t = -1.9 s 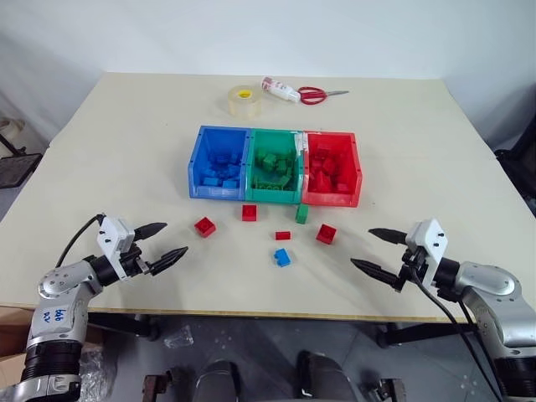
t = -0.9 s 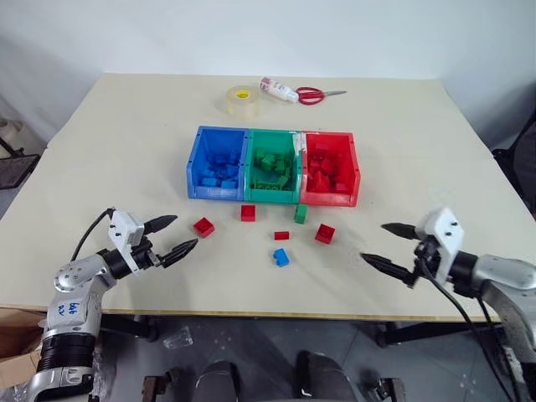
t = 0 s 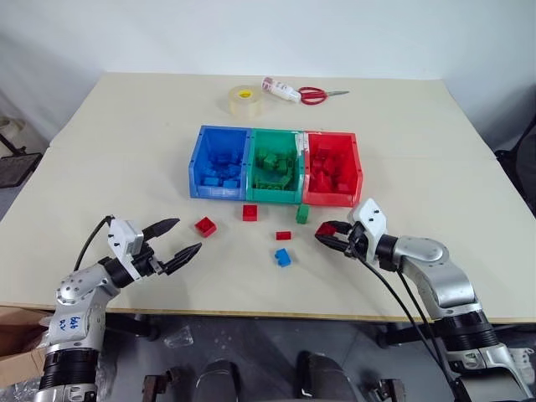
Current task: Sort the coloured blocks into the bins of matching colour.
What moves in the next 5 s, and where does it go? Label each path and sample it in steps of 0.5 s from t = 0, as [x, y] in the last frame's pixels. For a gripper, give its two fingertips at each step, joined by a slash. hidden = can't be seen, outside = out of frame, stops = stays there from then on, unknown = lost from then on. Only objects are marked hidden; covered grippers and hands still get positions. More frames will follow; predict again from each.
red square block: [326, 230] [324, 181] [322, 175] [320, 176] [319, 177] [318, 177] [317, 177] [315, 177] [314, 177] [314, 177] hidden
small narrow red block: [283, 235] [282, 235] [282, 235] [281, 235] [280, 234] [278, 231] [277, 229] [276, 229] [276, 229] [275, 220] [283, 189]
green block: [302, 214] [302, 214] [301, 213] [300, 213] [293, 214] [276, 216] [260, 218] [256, 219] [255, 219] [255, 218] [261, 219]
red square block: [250, 213] [249, 213] [248, 213] [247, 213] [246, 213] [244, 213] [243, 213] [242, 213] [241, 213] [234, 208] [230, 206]
left gripper: [179, 219]/[202, 244] [189, 215]/[212, 240] [194, 214]/[215, 238] [193, 214]/[214, 237] [192, 214]/[214, 238] [191, 216]/[214, 240] [190, 218]/[214, 242] [190, 217]/[213, 241] [187, 222]/[211, 246] [187, 222]/[211, 245] [190, 218]/[214, 241]
right gripper: [325, 223]/[315, 235] [340, 157]/[318, 173] [338, 192]/[316, 218] [324, 219]/[308, 249] [307, 220]/[294, 245] [300, 222]/[293, 237] [294, 224]/[292, 229] [287, 217]/[276, 239] [278, 216]/[266, 237] [276, 214]/[269, 227] [289, 183]/[279, 195]

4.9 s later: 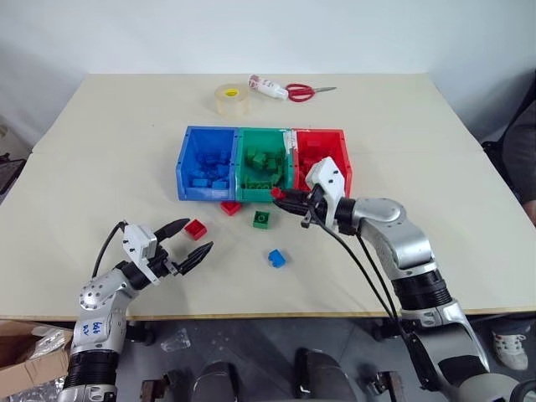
red square block: hidden [310, 177] [313, 177] [316, 177] [320, 177] stops
small narrow red block: [278, 193] [304, 169] [312, 164] [314, 164] [318, 164] stops
blue block: [276, 258] [275, 258] [277, 258] [279, 258] [282, 258] [284, 258] [284, 255] [264, 223] [226, 187] [205, 171] [206, 171]
red square block: [195, 229] [194, 229] [197, 229] [199, 229] stops
left gripper: [189, 219]/[214, 242] [191, 216]/[214, 239] [195, 219]/[217, 243] [199, 219]/[220, 247] [237, 224]/[254, 257] [275, 237]/[286, 271] [285, 244]/[292, 267] [264, 210]/[275, 228] [224, 167]/[247, 188] [203, 185]/[225, 213] [181, 218]/[201, 247]
right gripper: [280, 191]/[273, 201] [328, 149]/[305, 170] [340, 204]/[324, 236] [338, 235]/[327, 269] [333, 241]/[322, 275] [337, 239]/[324, 272] [344, 234]/[329, 267] [345, 227]/[330, 261] [342, 220]/[327, 253] [335, 218]/[321, 253] [329, 217]/[318, 252]

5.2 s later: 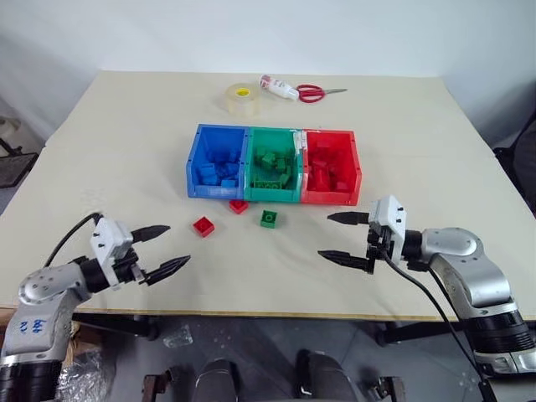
green block: [268, 219] [266, 219] [269, 220] [272, 220] [268, 176] [265, 179] [262, 181] [263, 181] [261, 181] [266, 181] hidden
red square block: [204, 226] [202, 227] [203, 226] [203, 226] [206, 226] [205, 226] [202, 227] [202, 226] [201, 226] [242, 191] [309, 151]
left gripper: [170, 227]/[191, 256] [241, 209]/[260, 239] [262, 212]/[277, 237] [271, 211]/[283, 230] [266, 161]/[284, 180] [252, 149]/[274, 174] [199, 191]/[220, 220] [178, 213]/[199, 238] [200, 218]/[212, 231] [243, 182]/[255, 195] [309, 142]/[322, 155]
right gripper: [327, 217]/[317, 251] [329, 219]/[318, 254] [335, 222]/[321, 256] [338, 220]/[323, 254] [341, 219]/[325, 252] [339, 215]/[323, 249] [332, 211]/[319, 245] [328, 213]/[317, 247] [330, 216]/[317, 249] [339, 215]/[323, 248] [349, 214]/[331, 246]

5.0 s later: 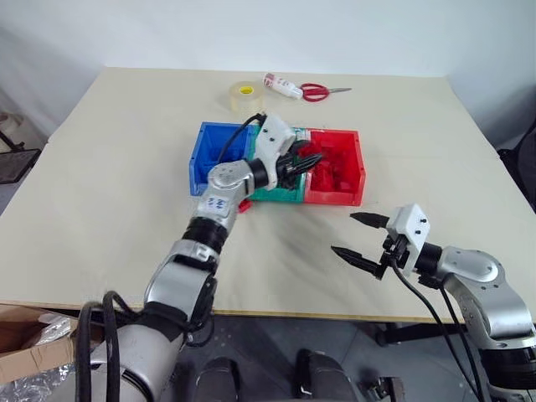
red square block: [309, 151] [331, 157] [329, 157] [329, 157] [331, 157] [334, 158] [336, 159] [334, 158] stops
red square block: [241, 204] hidden [239, 204] [238, 204] [239, 204] [241, 204] [249, 208] [261, 220] [305, 172] [298, 217] [284, 261]
left gripper: [309, 142]/[322, 155] [315, 124]/[341, 149] [226, 166]/[245, 199] [183, 210]/[204, 239] [200, 204]/[223, 228] [220, 199]/[244, 220] [237, 201]/[259, 218] [255, 214]/[269, 226] [302, 161]/[318, 176] [293, 138]/[318, 160] [253, 176]/[271, 205]
right gripper: [349, 214]/[331, 246] [356, 213]/[335, 243] [344, 205]/[327, 239] [339, 206]/[326, 240] [340, 206]/[325, 239] [340, 210]/[325, 242] [341, 212]/[325, 245] [344, 214]/[328, 245] [350, 214]/[331, 244] [358, 216]/[336, 244] [353, 212]/[334, 244]

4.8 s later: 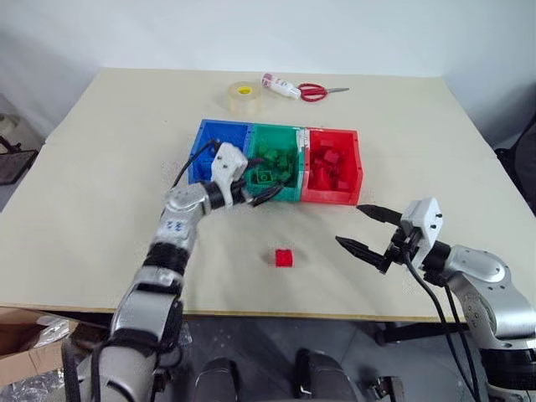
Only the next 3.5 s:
red square block: [322, 177] [322, 177] [322, 177] [320, 176] [318, 176] [316, 176] [313, 176] [312, 174]
small narrow red block: [319, 164] [319, 164] [319, 164] [318, 164] [316, 163] hidden hidden [308, 162]
red square block: [284, 258] [283, 265] [283, 265] [282, 265] [280, 264] [296, 210] [319, 160] [329, 166]
left gripper: [264, 159]/[283, 186] [238, 200]/[252, 234] [214, 213]/[227, 249] [195, 222]/[208, 259] [188, 224]/[201, 261] [190, 219]/[205, 255] [193, 211]/[210, 244] [188, 208]/[209, 236]
right gripper: [356, 206]/[335, 237] [348, 221]/[332, 254] [345, 232]/[333, 267] [316, 241]/[311, 278] [284, 249]/[282, 278] [295, 199]/[288, 219] [318, 147]/[301, 168] [325, 169]/[307, 201]

